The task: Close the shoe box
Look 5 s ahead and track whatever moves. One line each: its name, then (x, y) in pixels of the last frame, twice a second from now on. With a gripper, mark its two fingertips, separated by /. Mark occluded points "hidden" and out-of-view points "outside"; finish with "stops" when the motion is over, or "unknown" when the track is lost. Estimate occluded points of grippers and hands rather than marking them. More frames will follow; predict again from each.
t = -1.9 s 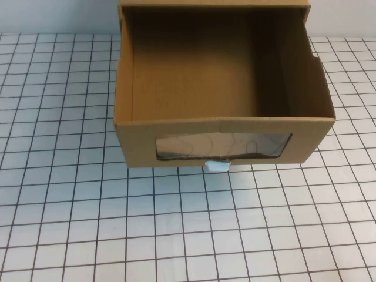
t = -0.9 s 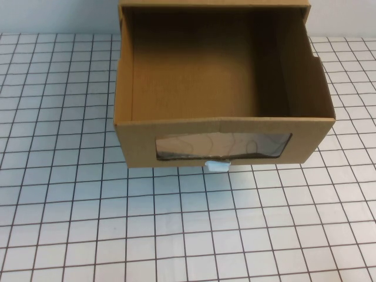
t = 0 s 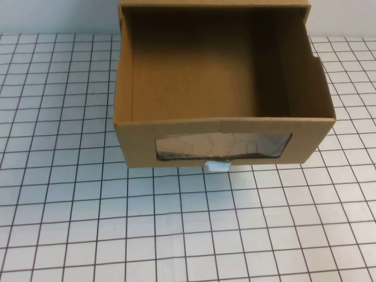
cardboard shoe box drawer with window: (221, 86) (221, 86) (221, 86) (221, 86) (221, 80) (220, 70) (218, 60) (214, 50) (212, 52) stops
black robot gripper: outside outside outside (217, 200)/(216, 210) (209, 184)/(208, 192) (196, 157)/(195, 163) (189, 127)/(190, 133) (187, 97)/(188, 102) (187, 104)/(188, 110) (180, 105)/(177, 118) (182, 84)/(182, 89)

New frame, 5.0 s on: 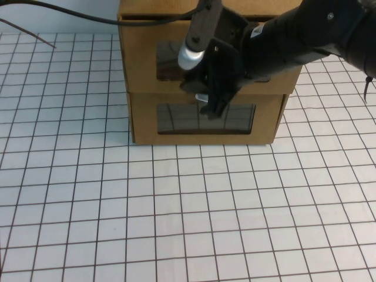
cardboard shoe box drawer with window: (211, 53) (220, 50) (221, 47) stops
stacked brown cardboard shoe box: (209, 69) (216, 67) stops
black robot gripper: (182, 84)/(182, 89) (213, 45)/(214, 52) (215, 23)/(217, 30) (258, 15)/(261, 21) outside outside outside outside outside outside outside

